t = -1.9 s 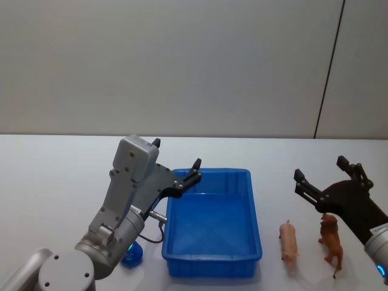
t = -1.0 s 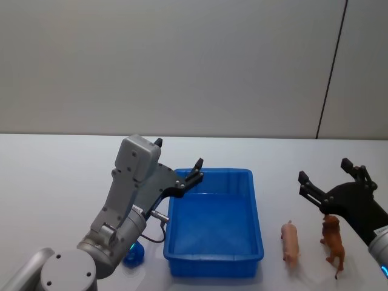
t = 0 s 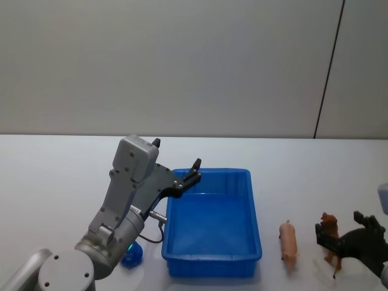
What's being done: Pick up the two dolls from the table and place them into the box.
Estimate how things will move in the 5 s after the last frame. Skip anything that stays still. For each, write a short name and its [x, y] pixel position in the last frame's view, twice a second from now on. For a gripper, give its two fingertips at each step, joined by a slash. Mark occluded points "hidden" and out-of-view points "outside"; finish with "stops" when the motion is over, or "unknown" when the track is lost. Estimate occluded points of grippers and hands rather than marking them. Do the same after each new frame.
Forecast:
brown toy lion: [331, 241] [331, 241] [331, 241] [330, 239] [329, 218] [297, 221] [256, 231] [216, 241] [209, 244] stops
robot's right gripper: [316, 229]/[352, 216] [322, 242]/[357, 230] [319, 252]/[350, 243] [324, 250]/[339, 246] [327, 229]/[337, 227] [305, 195]/[315, 192] [254, 188]/[264, 183] [208, 203]/[227, 191] [208, 203]/[240, 183] [240, 209]/[273, 191] [264, 222]/[297, 206]

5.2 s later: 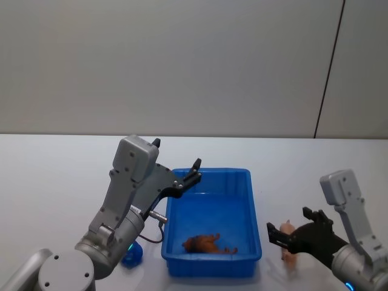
brown toy lion: [207, 245] [207, 245] [207, 245] [207, 245] [207, 245] [207, 245] [207, 245] [204, 244] [199, 243] stops
pink toy pig: [289, 243] [289, 243] [289, 243] [291, 241] [297, 229] [290, 202] [261, 183] [238, 192] [228, 216] [226, 221] [226, 221]
robot's right gripper: [269, 229]/[302, 213] [274, 242]/[307, 227] [273, 251]/[304, 236] [279, 254]/[297, 246] [288, 243]/[300, 238] [286, 212]/[299, 207] [258, 194]/[270, 187] [221, 198]/[233, 190] [202, 204]/[229, 185] [228, 194]/[258, 174] [261, 199]/[291, 179]

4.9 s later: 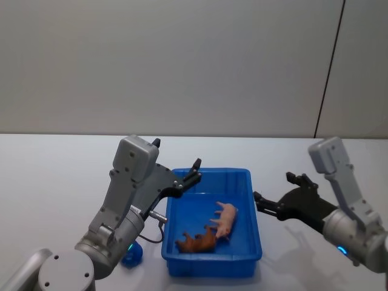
round blue toy: [131, 253] [131, 253] [131, 253] [131, 253] [131, 253] [131, 253] [133, 254] [141, 237] [151, 214] [169, 190] [214, 227]
robot's left gripper: [157, 141]/[195, 159] [140, 150]/[179, 170] [107, 183]/[145, 202] [92, 212]/[130, 229] [100, 223]/[135, 238] [109, 233]/[142, 247] [117, 245]/[144, 257] [125, 249]/[140, 257] [131, 225]/[144, 231] [160, 185]/[171, 192] [194, 167]/[220, 185]
robot's right gripper: [257, 198]/[287, 179] [270, 200]/[301, 181] [273, 201]/[304, 182] stops

